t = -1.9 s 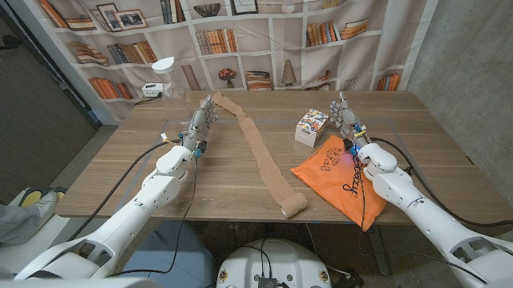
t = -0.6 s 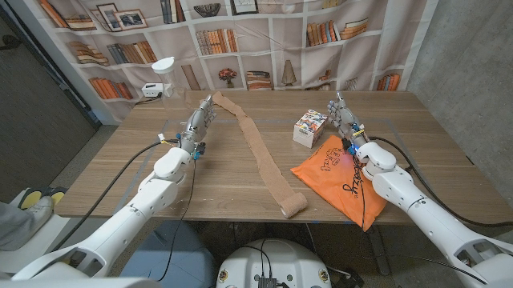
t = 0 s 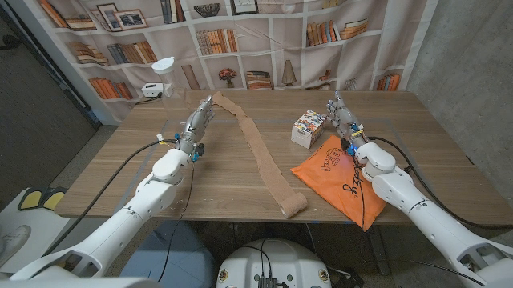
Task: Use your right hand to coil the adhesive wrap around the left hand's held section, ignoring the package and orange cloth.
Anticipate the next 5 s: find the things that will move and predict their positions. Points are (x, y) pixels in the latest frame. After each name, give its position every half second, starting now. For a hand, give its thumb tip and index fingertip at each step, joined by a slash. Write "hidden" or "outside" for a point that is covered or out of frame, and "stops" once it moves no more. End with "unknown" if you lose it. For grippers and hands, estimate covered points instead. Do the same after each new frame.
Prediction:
left robot hand: (210, 97)/(212, 101) (215, 95)/(212, 98) (218, 94)/(214, 93) (219, 94)/(213, 90) (219, 94)/(212, 87) (218, 92)/(207, 83) (215, 91)/(202, 80) (209, 90)/(194, 78) (203, 88)/(185, 77) (196, 86)/(175, 76) (189, 84)/(164, 75)
right robot hand: (337, 92)/(329, 101) (341, 90)/(334, 98) (342, 87)/(335, 96) (344, 87)/(337, 96) (345, 86)/(339, 95) (348, 86)/(342, 96) (351, 86)/(344, 95) stops

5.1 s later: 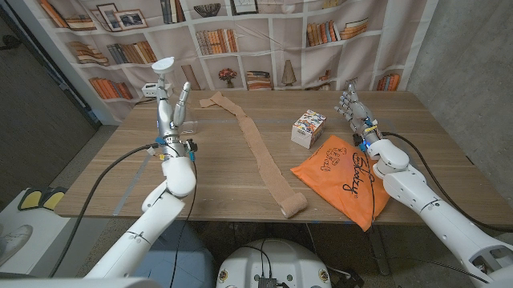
left robot hand: (188, 83)/(162, 74) (184, 80)/(155, 73) (183, 79)/(151, 73) (182, 78)/(147, 73) (183, 77)/(145, 71) (185, 76)/(143, 68) (186, 77)/(144, 67) (186, 78)/(147, 66) stops
right robot hand: (351, 84)/(344, 92) (352, 85)/(345, 94) (353, 85)/(346, 95) (353, 85)/(347, 96) (354, 87)/(348, 98) (354, 88)/(349, 99) (356, 90)/(351, 100) (358, 91)/(352, 100) (360, 93)/(354, 101) stops

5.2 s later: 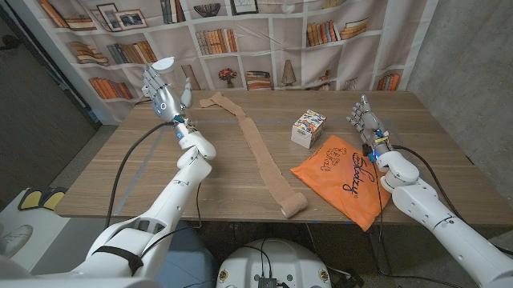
left robot hand: (188, 78)/(148, 65) (189, 77)/(148, 62) (189, 74)/(149, 60) (189, 71)/(150, 57) (189, 69)/(149, 55) (188, 69)/(150, 54) (183, 75)/(154, 56) (185, 76)/(157, 60) (183, 81)/(155, 65) stops

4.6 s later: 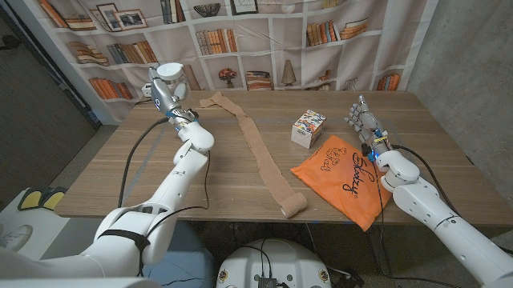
clear bottle with white cap: (180, 102) (181, 100) (184, 99) (186, 99) (187, 99) (186, 100) (184, 99) (184, 97) (187, 97) (192, 96) (198, 95)
left robot hand: (183, 82)/(153, 67) (183, 81)/(152, 66) (187, 78)/(159, 62) (191, 76)/(164, 60) (192, 77)/(166, 60) (192, 78)/(166, 60) (188, 77)/(163, 59) (187, 75)/(161, 58) (188, 74)/(162, 58) (193, 73)/(166, 59) (197, 72)/(170, 61)
right robot hand: (362, 96)/(354, 105) (358, 94)/(352, 103) (356, 94)/(349, 103) (354, 92)/(347, 100) (351, 89)/(344, 96) (347, 89)/(339, 93) (340, 92)/(332, 91) (331, 94)/(324, 91) (323, 100)/(318, 95) (318, 114)/(313, 102) (313, 127)/(309, 110)

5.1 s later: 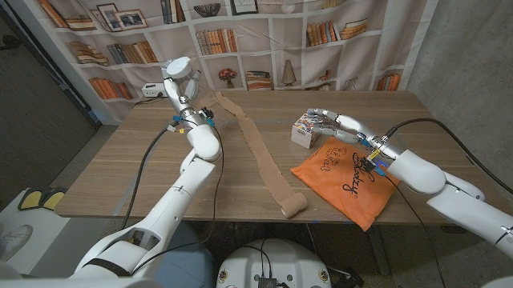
clear bottle with white cap: (199, 95) (203, 97) (206, 96) (208, 95) (210, 96) (212, 97) (214, 96) (216, 97) (219, 98) (224, 99) (229, 98)
left robot hand: (198, 72)/(171, 61) (196, 70)/(170, 63) (194, 68)/(169, 62) (193, 66)/(169, 61) (193, 66)/(171, 61) (194, 66)/(173, 62) (193, 66)/(174, 62) (193, 67)/(179, 63) (193, 67)/(185, 63) (197, 66)/(194, 63) (201, 64)/(201, 62)
right robot hand: (312, 130)/(308, 111) (310, 136)/(306, 115) (307, 143)/(305, 121) (304, 152)/(299, 129) (301, 162)/(295, 137) (299, 170)/(292, 144) (296, 179)/(289, 152) (294, 188)/(287, 161) (295, 193)/(286, 166) (296, 196)/(288, 169) (298, 199)/(289, 172)

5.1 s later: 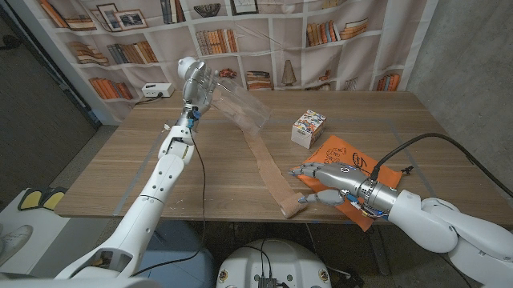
clear bottle with white cap: (229, 98) (231, 95) (232, 95) (234, 97) (235, 97) (237, 98) (237, 99) (238, 100) stops
right robot hand: (298, 200)/(289, 172) (297, 208)/(285, 179) (297, 214)/(282, 182) (297, 216)/(281, 184) (296, 216)/(279, 185) (295, 218)/(277, 188) (295, 218)/(278, 190) (296, 217)/(280, 194) (296, 217)/(281, 198) (296, 211)/(283, 194) (295, 197)/(285, 177)

